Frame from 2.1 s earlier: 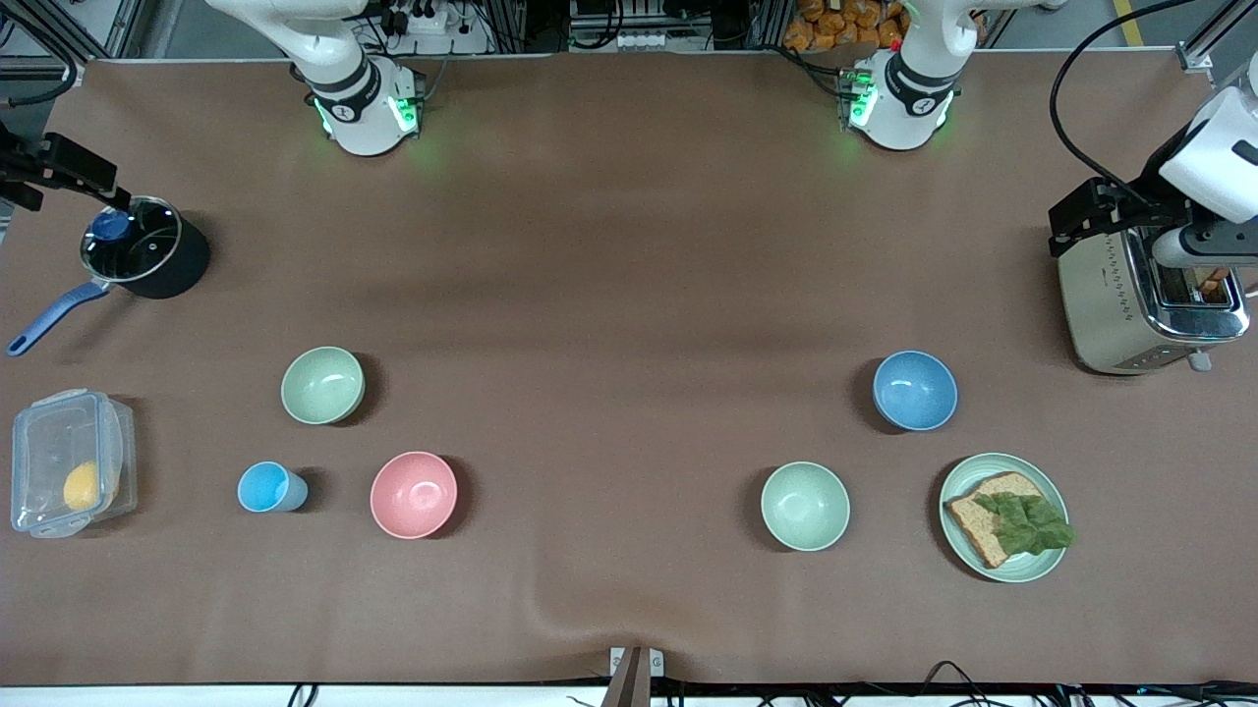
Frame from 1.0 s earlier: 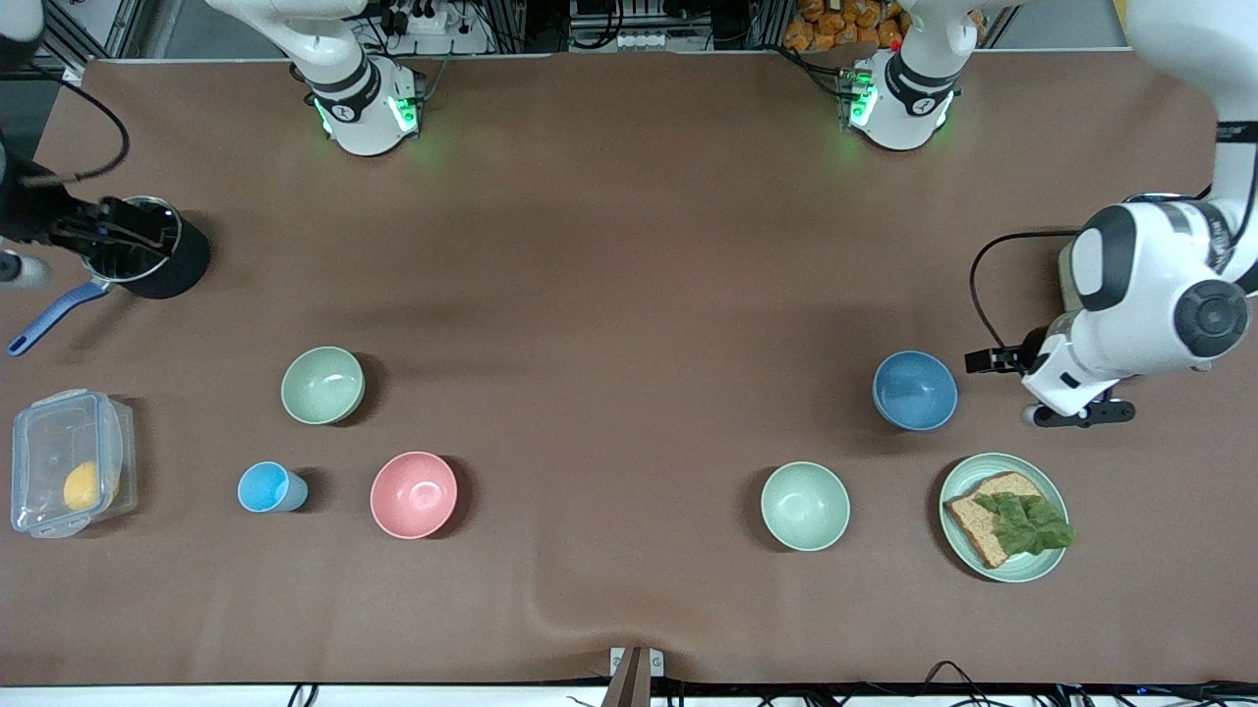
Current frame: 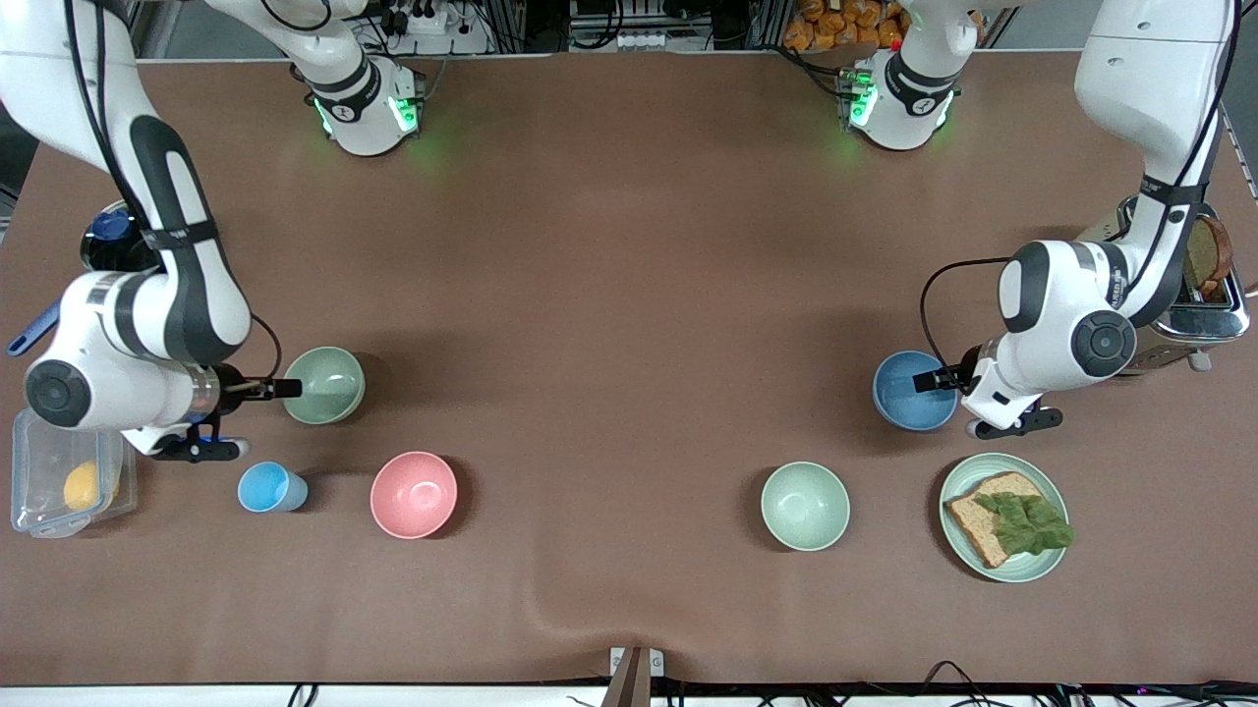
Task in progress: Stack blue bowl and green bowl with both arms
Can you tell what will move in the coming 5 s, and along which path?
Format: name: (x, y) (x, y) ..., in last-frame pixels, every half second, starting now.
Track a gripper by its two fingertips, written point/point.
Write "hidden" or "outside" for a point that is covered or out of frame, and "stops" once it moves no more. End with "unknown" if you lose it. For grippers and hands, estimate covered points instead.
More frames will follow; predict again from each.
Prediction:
green bowl: (322, 385) (322, 385) (324, 385) (331, 386) (341, 388) (359, 389) (436, 394) (533, 401) (603, 402) (647, 401) (650, 406)
robot's left gripper: (923, 386)/(973, 375) (923, 387)/(964, 378) (930, 386)/(951, 381) (939, 386)/(942, 386) (939, 386)/(942, 386) (945, 393)/(947, 393) (946, 401)/(948, 400) stops
robot's right gripper: (245, 387)/(297, 387) (274, 390)/(322, 388) (279, 388)/(322, 387) (303, 387)/(312, 387) (306, 387)/(309, 387) (327, 385)/(329, 385) (399, 385)/(401, 385) (505, 383)/(508, 384) (598, 385)/(600, 386) (621, 383)/(624, 384) (625, 383)/(638, 392)

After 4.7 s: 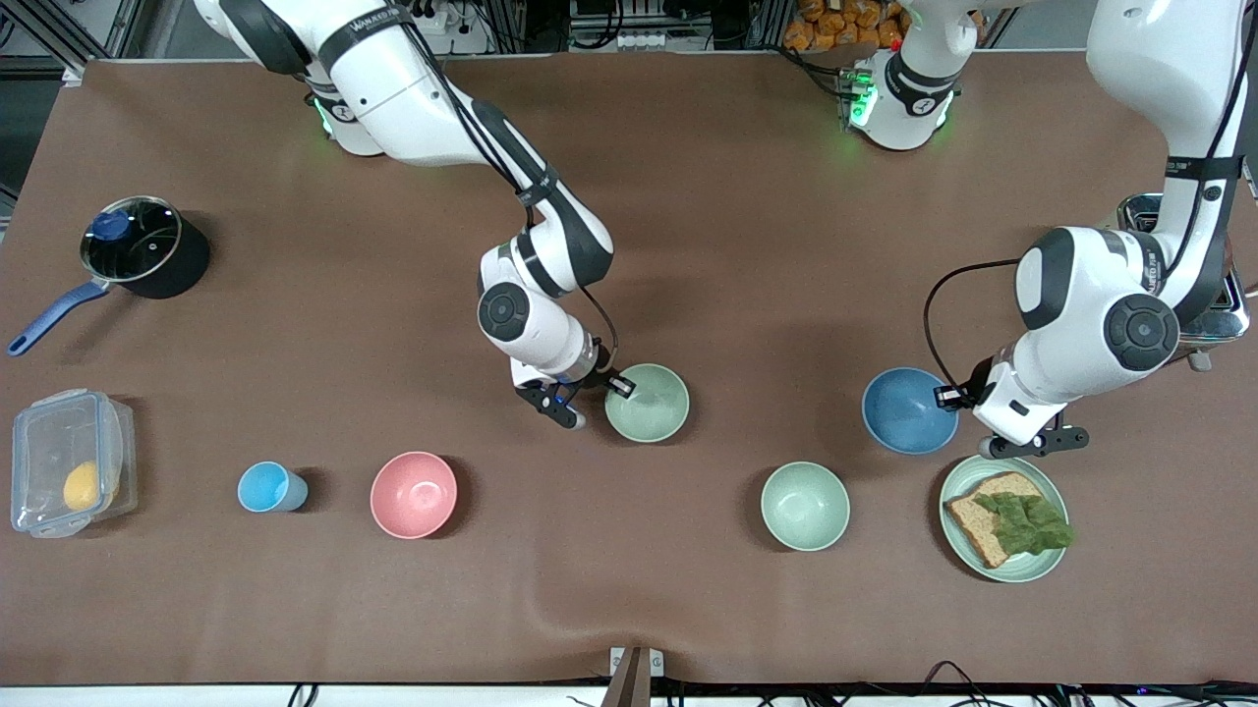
blue bowl: (910, 410) (910, 410) (903, 410) (892, 388) (848, 365) (749, 370) (683, 393) (648, 414) (645, 412) stops
robot's left gripper: (950, 406)/(953, 405) (951, 406)/(953, 406) (945, 408)/(948, 407) (942, 395)/(945, 395) (898, 366)/(901, 366) (792, 363)/(795, 363) (689, 392)/(691, 391) (682, 396)/(684, 394) (678, 391)/(680, 389) stops
robot's right gripper: (621, 386)/(624, 387) (627, 381)/(649, 397) (607, 391)/(640, 426) (560, 417)/(580, 462) (563, 413)/(578, 459) (579, 414)/(592, 461) (588, 416)/(600, 463) (600, 412)/(613, 458) (594, 409)/(610, 455) stops

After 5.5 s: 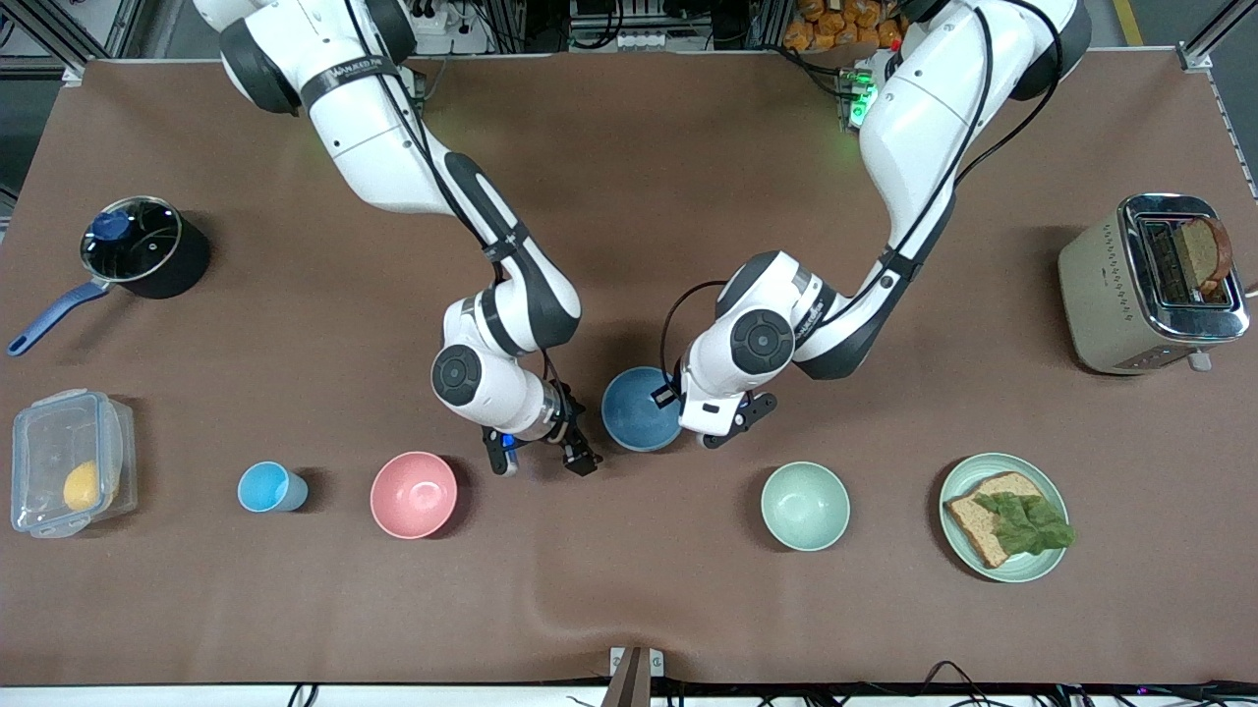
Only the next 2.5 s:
robot's left gripper: (673, 390)/(677, 387) (663, 412)/(698, 389) (769, 403)/(824, 369) (946, 301)/(1026, 281) (1034, 268)/(1122, 263) (1067, 248)/(1151, 245)
robot's right gripper: (582, 413)/(597, 459) (558, 423)/(576, 469) (507, 417)/(531, 464) (414, 409)/(450, 451) (277, 385)/(331, 409) (147, 338)/(210, 345)

